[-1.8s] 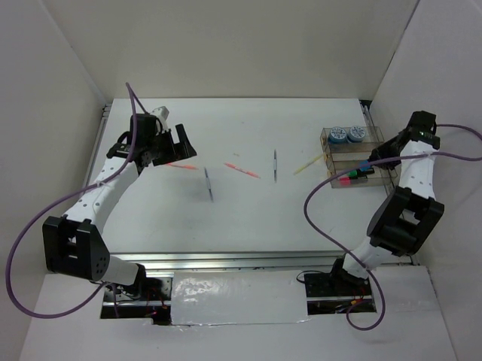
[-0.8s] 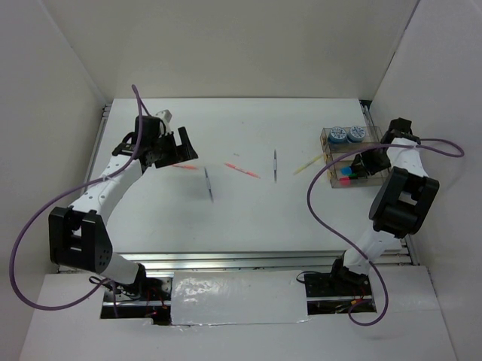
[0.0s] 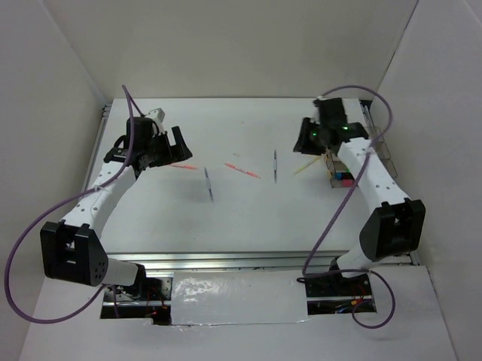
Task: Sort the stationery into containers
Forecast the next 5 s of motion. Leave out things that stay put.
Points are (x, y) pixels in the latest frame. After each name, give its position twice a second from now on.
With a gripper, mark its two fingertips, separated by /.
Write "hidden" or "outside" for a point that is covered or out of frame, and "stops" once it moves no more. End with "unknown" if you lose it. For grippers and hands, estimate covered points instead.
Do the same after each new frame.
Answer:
yellow pen: (309, 164) (309, 164) (309, 164) (309, 164) (309, 164) (309, 164) (305, 168) (309, 168) (329, 161) (349, 153) (351, 155)
robot's right gripper: (296, 149)/(303, 151) (294, 149)/(312, 151) (298, 158)/(312, 163) (299, 164)/(311, 168) (300, 167)/(309, 170) (300, 168)/(307, 172) (296, 174)/(297, 175) (308, 164)/(309, 164) (340, 137)/(341, 138) (347, 149)/(347, 150) (344, 150)/(346, 156)

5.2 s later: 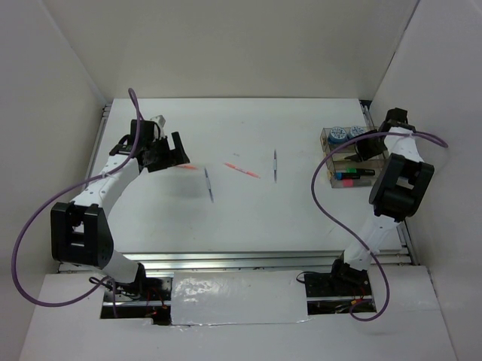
gray and white pen: (275, 165) (275, 165) (275, 165) (275, 165) (275, 165) (277, 166) (295, 149) (344, 146) (354, 149) stops
robot's right gripper: (343, 148)/(346, 158) (283, 140)/(289, 141) (283, 162)/(291, 161) (275, 165)/(286, 163) (274, 162)/(280, 162) (275, 168)/(276, 168) (297, 152)/(297, 152) (363, 147)/(363, 147) (366, 147)/(366, 147) (364, 146)/(364, 146) (357, 155)/(358, 142)

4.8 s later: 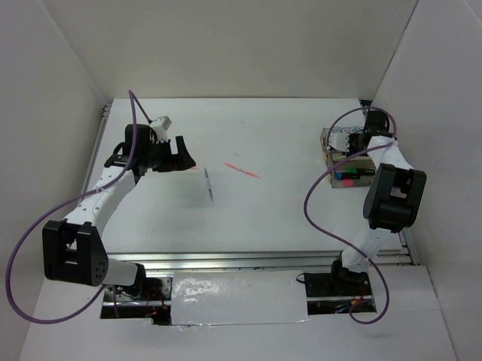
orange pen: (242, 171) (242, 171) (242, 171) (242, 171) (242, 171) (240, 171) (280, 159) (353, 155) (355, 154) (351, 154) hidden
robot's right gripper: (361, 150)/(362, 144) (328, 126)/(335, 109) (256, 151)/(258, 143) (247, 168)/(249, 157) (240, 176)/(242, 166) (239, 174)/(240, 173) (276, 164)/(276, 163) (358, 153)/(358, 152) (354, 152)/(354, 151) (361, 151)/(362, 147) (329, 135)/(333, 127)

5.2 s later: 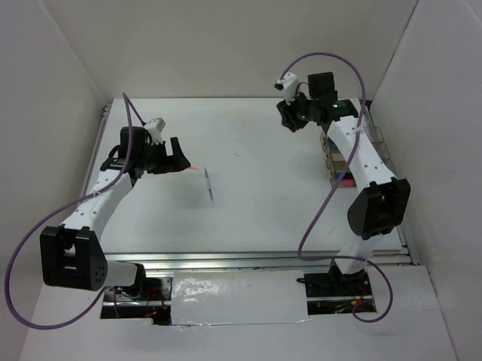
blue and white pen: (209, 184) (209, 184) (209, 184) (208, 183) (228, 181) (232, 181) (233, 181) (233, 181) hidden hidden hidden
robot's left gripper: (169, 166)/(189, 164) (154, 166)/(175, 162) (151, 166)/(173, 161) (154, 169)/(175, 164) (155, 168)/(176, 164) (156, 168)/(176, 164) (156, 168)/(177, 164) (156, 169)/(177, 164) (158, 167)/(178, 163) (158, 163)/(178, 159) (158, 157)/(178, 153)
robot's right gripper: (282, 124)/(289, 118) (211, 180)/(222, 174) (202, 185)/(213, 178) (210, 185)/(211, 185) (230, 184)/(230, 184) (236, 184)/(237, 183) (234, 186)/(237, 183) (238, 186)/(238, 185) (310, 149)/(311, 148) (362, 147)/(362, 146) (361, 146)/(361, 145)

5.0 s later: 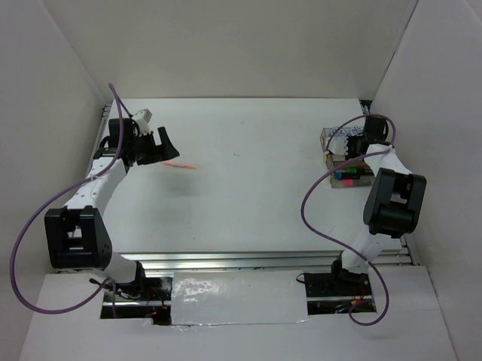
orange pen: (180, 165) (180, 165) (180, 165) (180, 165) (180, 168) (181, 175) (186, 177) (208, 171) (233, 152) (243, 153) (243, 153)
robot's left gripper: (158, 157)/(178, 153) (157, 147)/(177, 151) (168, 141)/(174, 153) (173, 157)/(174, 167) (175, 164)/(176, 173) (179, 174)/(179, 182) (185, 176)/(185, 180) (216, 161)/(217, 162) (237, 151)/(237, 152) (243, 155)/(243, 156) (243, 155)/(243, 155)
robot's right gripper: (361, 146)/(361, 145) (360, 152)/(360, 145) (340, 143)/(344, 130) (326, 140)/(338, 128) (325, 147)/(336, 137) (323, 149)/(334, 139) (321, 150)/(332, 140) (289, 164)/(297, 156) (259, 153)/(262, 146) (246, 142)/(249, 138) (245, 139)/(245, 138)

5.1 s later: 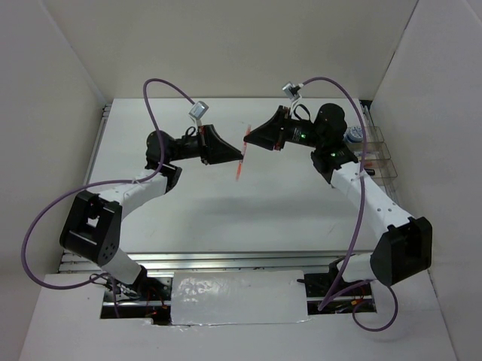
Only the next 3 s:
orange pen: (243, 153) (251, 150) (311, 131) (357, 140) (354, 147) hidden hidden
robot's left gripper: (243, 155)/(243, 155) (244, 156)/(242, 159) (223, 140)/(231, 149) (221, 151)/(233, 161) (220, 152)/(233, 162) (212, 150)/(228, 159) (165, 146)/(189, 153)
robot's right gripper: (244, 137)/(245, 135) (245, 135)/(245, 135) (336, 120)/(336, 120) (347, 132)/(347, 131) (347, 143)/(347, 142) (342, 154)/(342, 142) (340, 141)/(362, 119)

